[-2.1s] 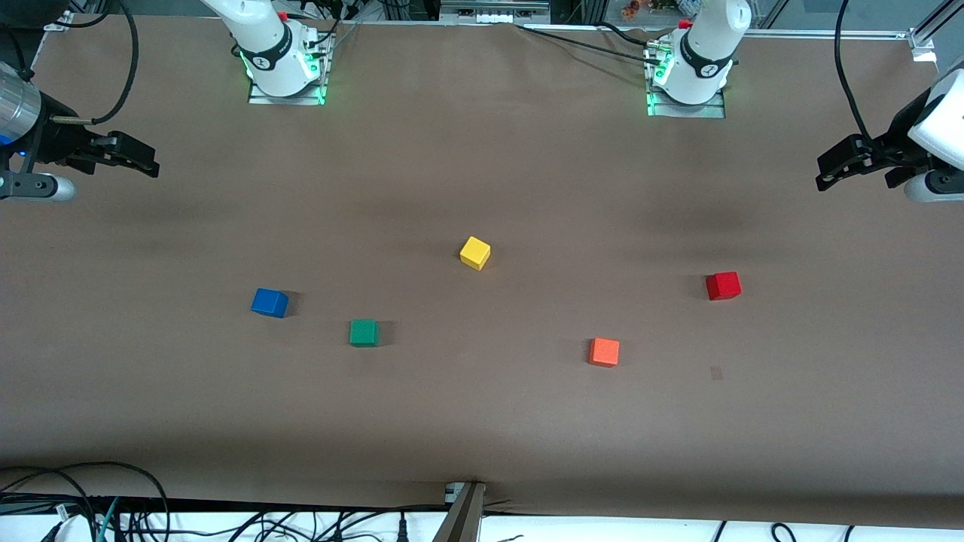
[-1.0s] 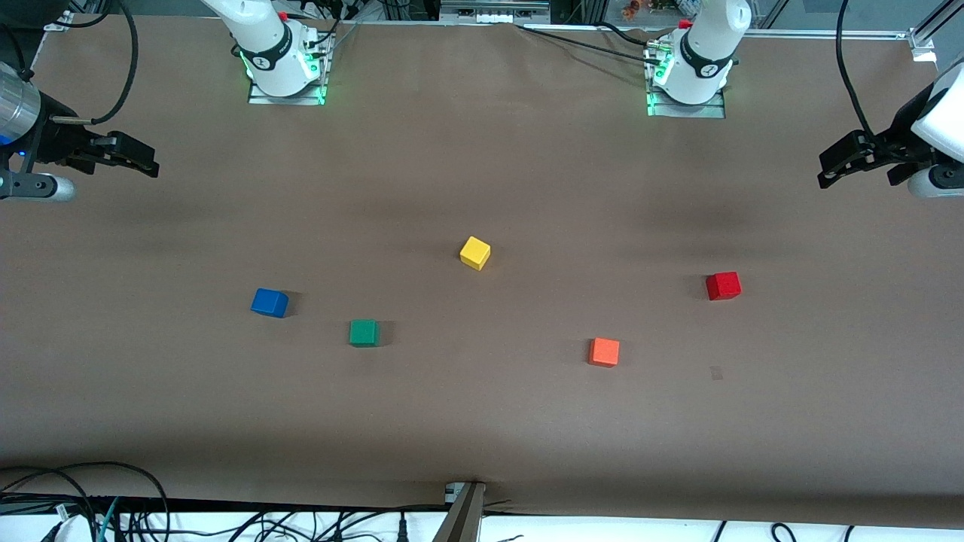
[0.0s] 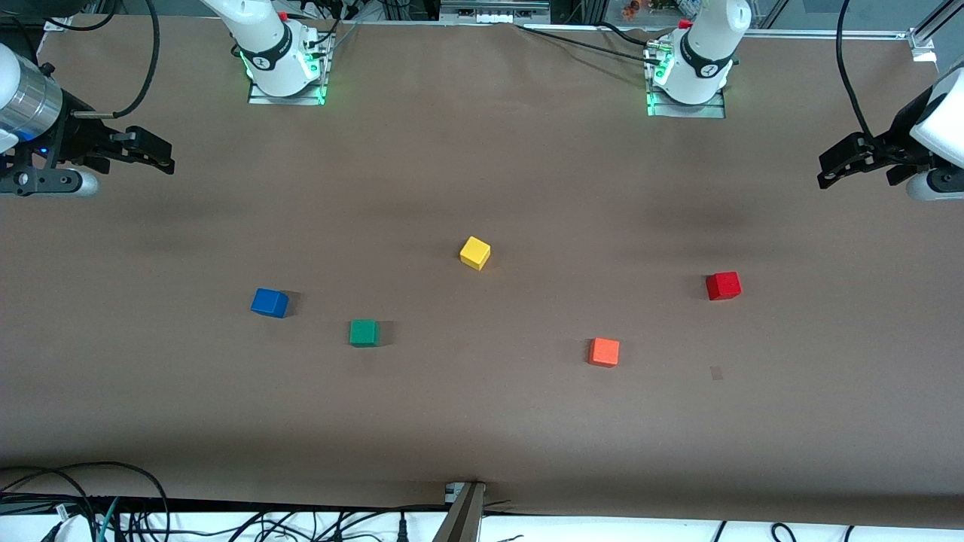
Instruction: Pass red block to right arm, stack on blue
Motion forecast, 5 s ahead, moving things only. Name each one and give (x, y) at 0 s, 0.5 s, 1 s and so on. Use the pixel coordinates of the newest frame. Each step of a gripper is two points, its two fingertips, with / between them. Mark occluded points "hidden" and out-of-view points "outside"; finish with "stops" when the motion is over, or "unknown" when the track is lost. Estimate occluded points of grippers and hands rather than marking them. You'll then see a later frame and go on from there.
robot's left gripper: (822, 182)/(886, 179) (822, 182)/(886, 178) (823, 182)/(886, 178) (811, 195)/(873, 192) (798, 215)/(856, 212) (785, 235)/(838, 231) (744, 272)/(789, 270) (717, 286)/(758, 283) (706, 289)/(745, 286) (710, 288)/(736, 287) (718, 288)/(741, 290)
robot's right gripper: (111, 168)/(170, 169) (117, 167)/(176, 167) (118, 164)/(178, 163) (123, 162)/(182, 161) (123, 159)/(182, 157) stops

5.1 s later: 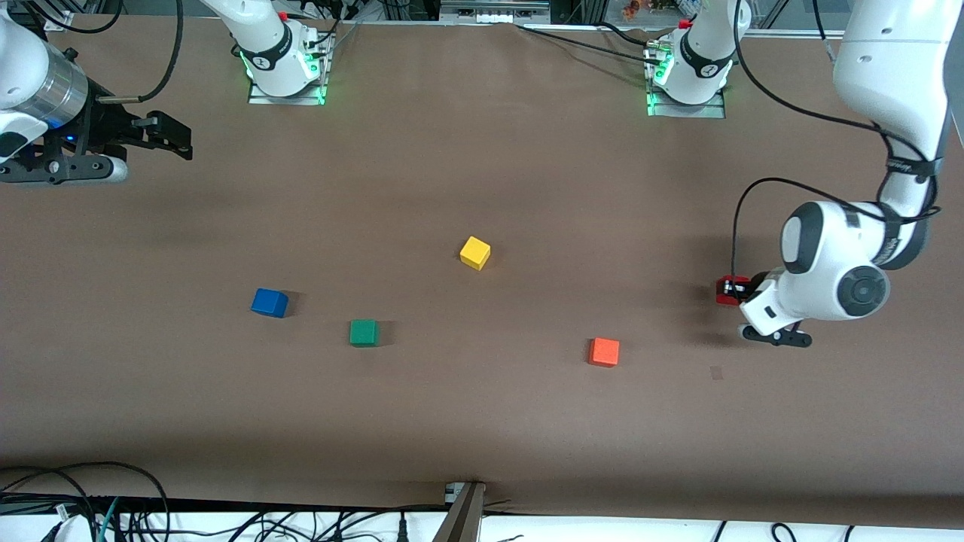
red block: (732, 291) (736, 306) (694, 312) (644, 303) (567, 291) (479, 271) (420, 253) (396, 246) (384, 244) stops
robot's left gripper: (721, 290)/(745, 294) (733, 301)/(757, 315) (685, 297)/(700, 321) (649, 296)/(653, 324) (561, 276)/(557, 306) (478, 257)/(473, 288) (418, 239)/(415, 270) (389, 230)/(388, 262) stops
robot's right gripper: (128, 157)/(187, 154) (128, 157)/(187, 154) (127, 157)/(187, 154) (127, 157)/(187, 154) (127, 157)/(187, 154) (143, 160)/(200, 156) (232, 180)/(265, 174) (300, 213)/(308, 212) (346, 220)/(350, 219) (359, 236)/(360, 240) (377, 241)/(377, 246)

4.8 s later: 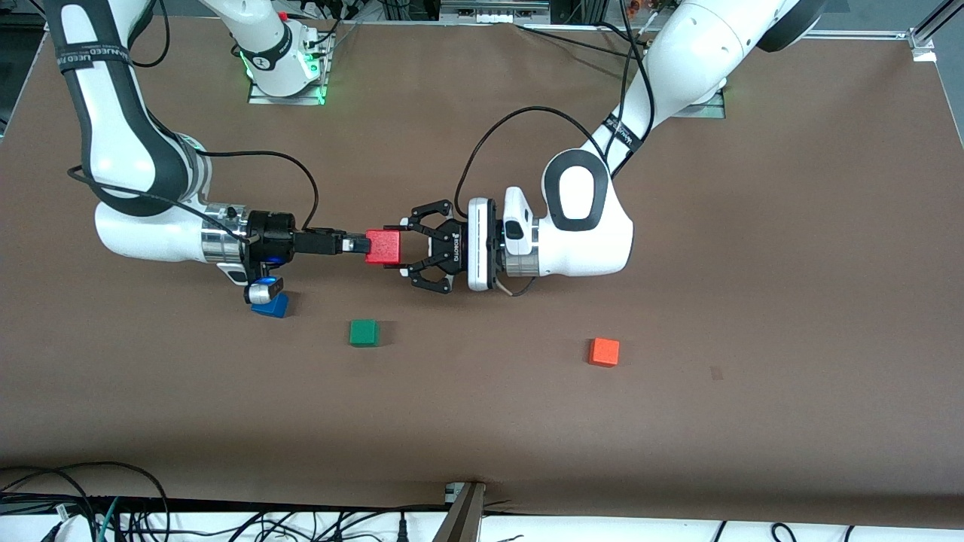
red block: (383, 247) (383, 247) (383, 248) (381, 246) (354, 246) (306, 259) (275, 285) (260, 297) stops
robot's left gripper: (386, 231)/(386, 264) (385, 232)/(386, 265) (385, 231)/(385, 265) (415, 246)/(419, 303) (502, 264)/(500, 322) (682, 280)/(683, 335) (811, 261)/(846, 311) (850, 223)/(912, 253) (849, 210)/(917, 227) (837, 199)/(907, 216) (826, 177)/(896, 191)
robot's right gripper: (371, 240)/(372, 245) (387, 241)/(386, 247) (393, 243)/(392, 246) (390, 242)/(391, 244) (353, 244)/(367, 241) (294, 257)/(316, 252) (259, 289)/(284, 283) (250, 301)/(275, 295) (248, 300)/(272, 295) stops

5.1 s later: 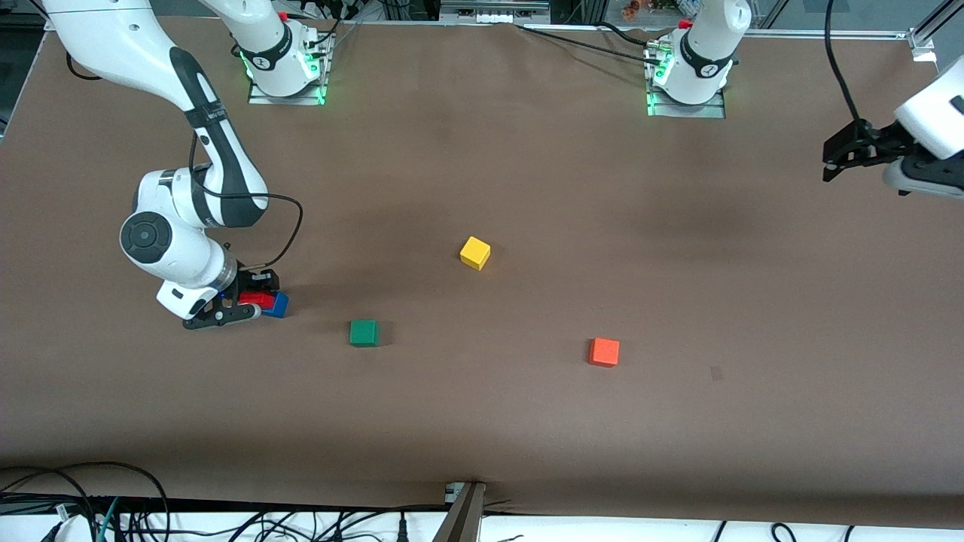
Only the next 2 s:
robot's right gripper: (241, 298)/(270, 292) (225, 295)/(269, 290) (166, 266)/(219, 263) (96, 218)/(159, 217) (79, 181)/(135, 185)

